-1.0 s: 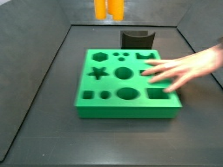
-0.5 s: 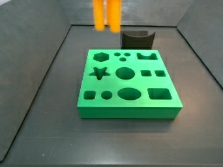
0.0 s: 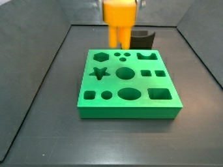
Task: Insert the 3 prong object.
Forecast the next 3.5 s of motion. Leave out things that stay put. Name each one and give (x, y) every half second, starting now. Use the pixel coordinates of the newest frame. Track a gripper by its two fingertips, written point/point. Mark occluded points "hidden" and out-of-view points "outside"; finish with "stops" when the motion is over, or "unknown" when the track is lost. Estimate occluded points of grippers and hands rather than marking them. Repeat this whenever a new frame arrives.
orange three-prong object: (120, 21) (119, 32) (119, 38) (120, 38) (121, 38) (121, 37) (124, 43) (122, 50)
robot gripper: (102, 21)/(137, 21) (104, 33)/(134, 33) (105, 40)/(133, 41) (107, 38)/(132, 42) (108, 35)/(131, 43) (110, 34)/(130, 42) (113, 39)/(133, 48) (112, 47)/(131, 55)

